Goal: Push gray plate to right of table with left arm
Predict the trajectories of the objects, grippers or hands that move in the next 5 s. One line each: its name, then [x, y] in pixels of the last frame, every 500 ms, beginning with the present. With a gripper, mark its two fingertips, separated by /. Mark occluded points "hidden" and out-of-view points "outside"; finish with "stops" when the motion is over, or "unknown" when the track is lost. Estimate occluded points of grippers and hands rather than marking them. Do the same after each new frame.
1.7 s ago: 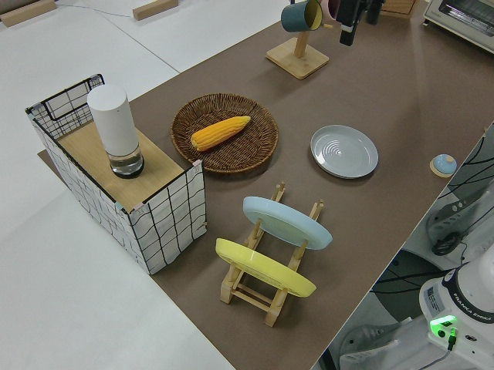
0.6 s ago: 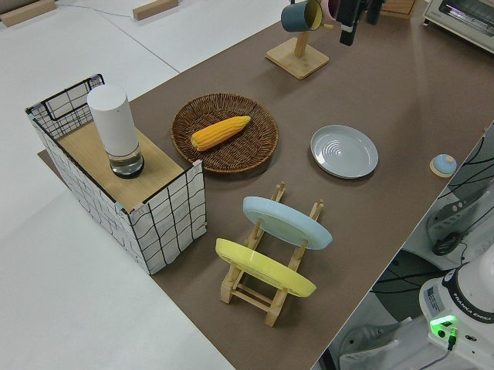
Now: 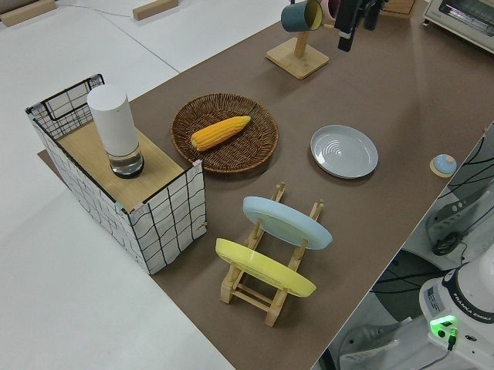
gray plate: [344, 152] [344, 152] [344, 152] [344, 152] [344, 152] [344, 152] [344, 152] [346, 153] [354, 159] [355, 157] [367, 146]
black robot gripper: [343, 50]/[369, 29] [334, 72]/[358, 50] [324, 94]/[346, 71] [320, 120]/[342, 97] [321, 149]/[341, 127] [322, 174]/[342, 151] [328, 179]/[347, 155] [334, 182]/[349, 161] [337, 178]/[341, 174] [339, 177]/[342, 173] [354, 165]/[357, 161]

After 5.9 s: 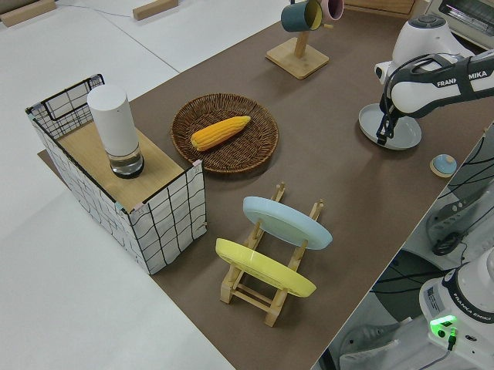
gray plate: [390, 126] [398, 115] [406, 104] [415, 94] [423, 91] stops
black robot gripper: [381, 144]/[384, 140] [392, 132]/[395, 129] [403, 120]/[406, 117] [413, 111]/[416, 108] [422, 109]/[425, 106] [423, 110]/[432, 100] [419, 109]/[432, 93] [406, 106]/[421, 88] [380, 107]/[397, 89] [354, 107]/[373, 91] [341, 102]/[363, 84]

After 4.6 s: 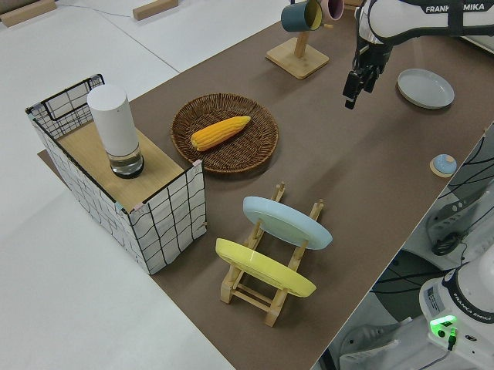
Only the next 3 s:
black robot gripper: [349, 107]/[368, 91] [339, 101]/[361, 82] [329, 94]/[354, 74] [324, 83]/[351, 61] [324, 67]/[352, 46] [323, 62]/[352, 41] [323, 61]/[353, 40]

